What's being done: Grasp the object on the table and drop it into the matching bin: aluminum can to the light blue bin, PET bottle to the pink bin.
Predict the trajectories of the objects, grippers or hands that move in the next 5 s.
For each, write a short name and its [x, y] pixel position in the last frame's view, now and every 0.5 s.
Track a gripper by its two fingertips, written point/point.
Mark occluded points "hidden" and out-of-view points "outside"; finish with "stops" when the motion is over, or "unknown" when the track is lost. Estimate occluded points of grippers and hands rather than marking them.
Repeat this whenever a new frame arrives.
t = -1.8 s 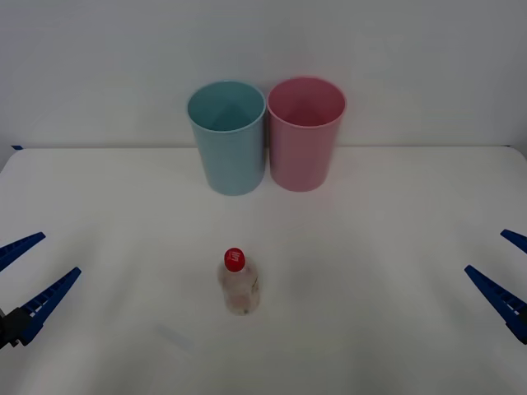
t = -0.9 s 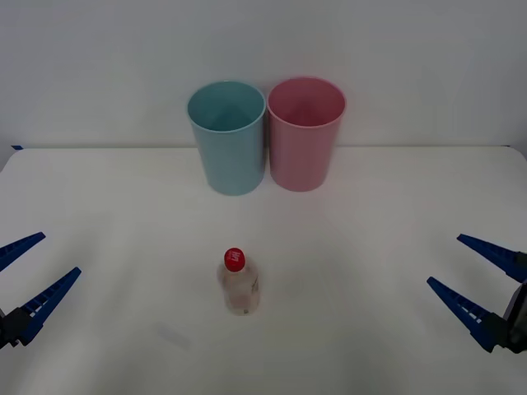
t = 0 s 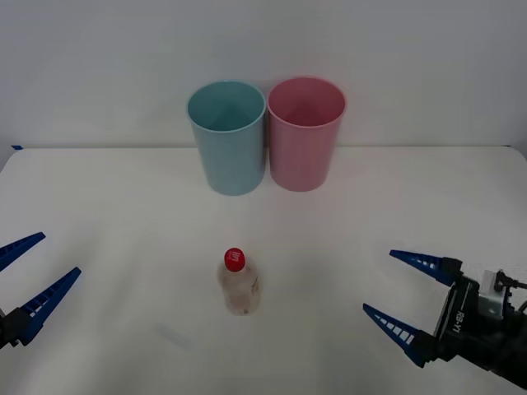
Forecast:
clear PET bottle with red cap: [239, 283] [239, 283] [239, 283] [239, 283] [239, 283] [239, 283] [239, 282] [241, 279] [252, 266] [276, 221] [309, 155]
robot's right gripper: [365, 307]/[389, 258] [324, 314]/[349, 265] [294, 311]/[319, 264] [267, 308]/[293, 262] [242, 309]/[269, 262] [219, 306]/[249, 259] [217, 300]/[244, 259] [229, 279]/[234, 271] [235, 265]/[241, 257] [259, 225]/[265, 218] [292, 156]/[298, 151]

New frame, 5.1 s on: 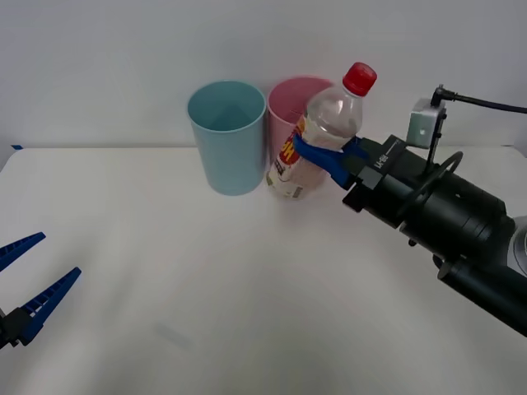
clear PET bottle with red cap: [318, 137] [324, 90] [329, 43] [322, 39] [320, 41] [303, 118] [296, 131] [296, 131] [297, 137] [298, 143] [298, 146]
robot's right gripper: [300, 136]/[306, 131] [323, 66]/[330, 62] [316, 34]/[323, 30] [309, 35]/[316, 31] [308, 39]/[317, 34] [292, 41]/[332, 20] [242, 56]/[278, 30] [240, 93]/[271, 62] [287, 156]/[305, 110] [341, 216]/[353, 159] [371, 251]/[386, 196]

